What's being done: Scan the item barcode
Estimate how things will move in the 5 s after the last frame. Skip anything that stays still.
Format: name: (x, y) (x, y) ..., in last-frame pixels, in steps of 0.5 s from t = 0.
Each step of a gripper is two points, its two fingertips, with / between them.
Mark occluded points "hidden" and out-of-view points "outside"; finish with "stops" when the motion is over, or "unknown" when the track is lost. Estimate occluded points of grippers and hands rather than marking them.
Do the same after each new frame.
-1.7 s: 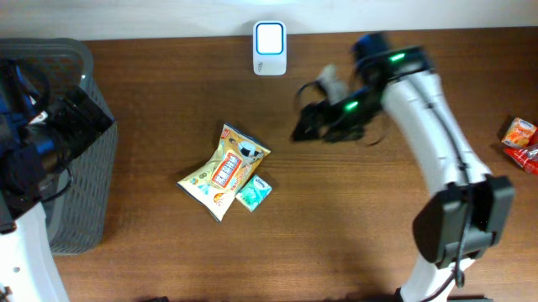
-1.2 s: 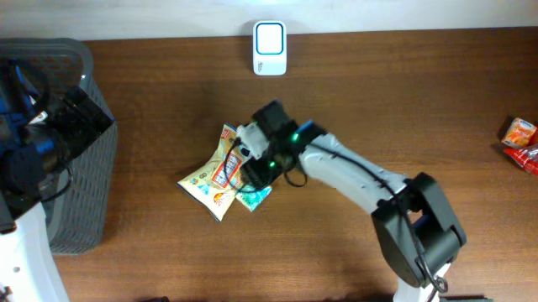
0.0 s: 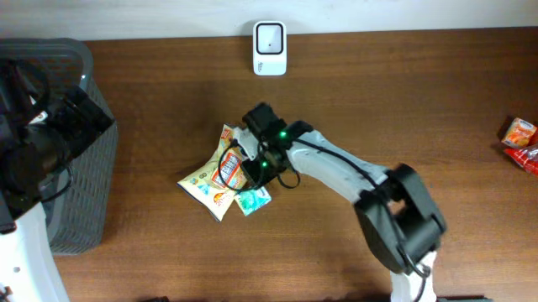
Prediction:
small teal tissue pack: (252, 199) (256, 205) (259, 210) (259, 196) (259, 177) (260, 148) (267, 82) (272, 29) hidden hidden hidden
robot's right gripper: (250, 179)/(250, 179) (276, 199)/(277, 198) (261, 205)/(271, 189) (257, 212)/(262, 202) (258, 209)/(258, 209) (270, 125)/(271, 124) (272, 14)/(272, 14) (269, 30)/(269, 30) (352, 7)/(352, 7) (523, 96)/(523, 97) (522, 103)/outside

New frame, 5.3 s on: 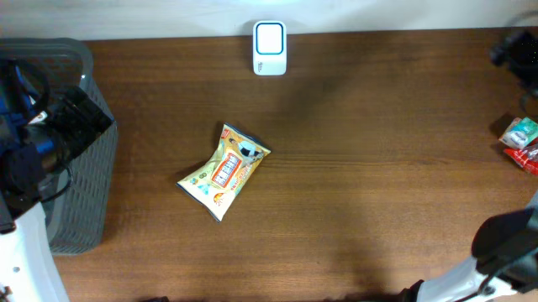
yellow packet with red label: (224, 171) (234, 168) (253, 161) (272, 154) (272, 154) (272, 154) (272, 155) (263, 153) (248, 150) (251, 151) (257, 153)
robot's left gripper: (57, 153)/(99, 111) (57, 153)/(99, 111) (57, 153)/(99, 111) (57, 153)/(99, 110) (56, 148)/(98, 106) (217, 120)/(217, 120) (255, 154)/(255, 154) (244, 157)/(244, 157) (219, 126)/(219, 126) (189, 136)/(189, 136) (209, 143)/(209, 143)
robot's right gripper: (473, 45)/(505, 70) (293, 129)/(294, 129) (239, 162)/(239, 162) (283, 153)/(283, 153) (361, 86)/(405, 96) (357, 100)/(365, 102) (300, 131)/(300, 131) (315, 145)/(315, 145) (300, 121)/(300, 121) (263, 136)/(263, 136) (289, 162)/(289, 162)

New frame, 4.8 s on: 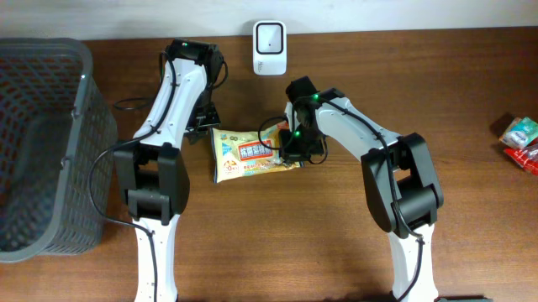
yellow packet with red label: (256, 153) (258, 154) (257, 154) (255, 153) (257, 152) (265, 150) (271, 135) (276, 121) (281, 120) (286, 129) (289, 137)
robot's left gripper: (192, 143)/(192, 143) (230, 144)/(230, 144) (232, 163)/(232, 163) (196, 150)/(224, 147) (211, 158)/(246, 151) (227, 152)/(227, 152) (161, 97)/(161, 97) (212, 98)/(212, 98) (260, 125)/(271, 125) (205, 102)/(249, 101) (165, 96)/(209, 88)
robot's right gripper: (288, 160)/(288, 160) (284, 137)/(285, 137) (291, 155)/(291, 155) (294, 134)/(331, 129) (359, 116)/(398, 121) (374, 114)/(412, 121) (374, 114)/(412, 121) (374, 114)/(412, 121) (374, 114)/(412, 121) (349, 108)/(383, 121) (287, 105)/(307, 129)

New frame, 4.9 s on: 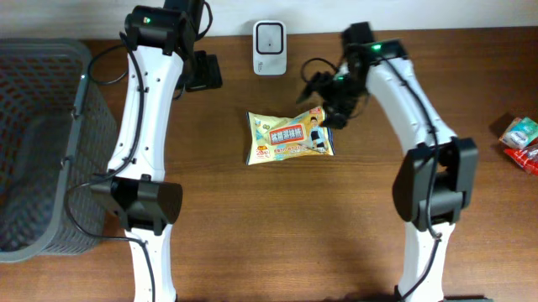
yellow packet with red label: (289, 137) (287, 136) (285, 135) (279, 115) (282, 82) (295, 86) (281, 79) (265, 33) (271, 19) (377, 51) (481, 88)
robot's right gripper: (296, 103)/(318, 124) (285, 110)/(301, 137) (290, 135)/(296, 144) (287, 96)/(288, 96) (266, 79)/(266, 79) (299, 88)/(299, 88) (282, 83)/(282, 83) (284, 19)/(285, 19) (294, 20)/(294, 20) (365, 14)/(366, 15) (525, 94)/(525, 95)

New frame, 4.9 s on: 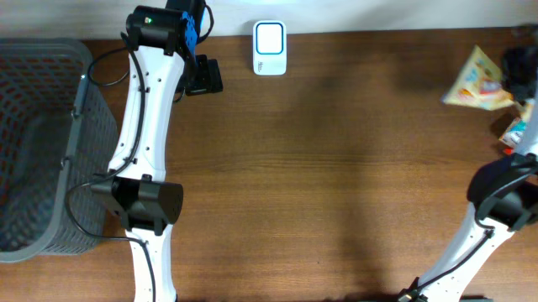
yellow packet with red label: (481, 84) (482, 104) (483, 121) stops
robot's right gripper: (508, 83)/(508, 84) outside (511, 57)/(536, 100) (406, 81)/(460, 98) (392, 195)/(446, 196) (387, 207)/(439, 208) (376, 185)/(422, 180) (376, 182)/(421, 173) (385, 175)/(431, 171) (383, 181)/(427, 181) (385, 181)/(430, 180)

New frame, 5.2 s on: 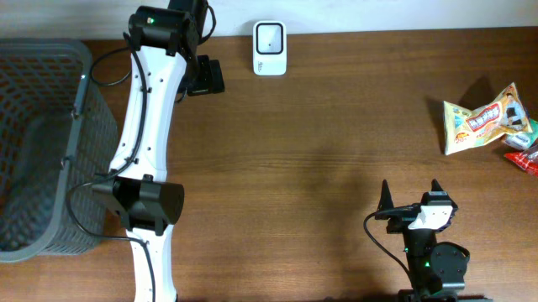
robot's left gripper: (167, 97)/(211, 90) (167, 97)/(212, 90) (172, 98)/(217, 90) (161, 80)/(211, 78) (149, 164)/(198, 166) (130, 185)/(179, 183) (123, 181)/(173, 179) (134, 192)/(180, 190) stops

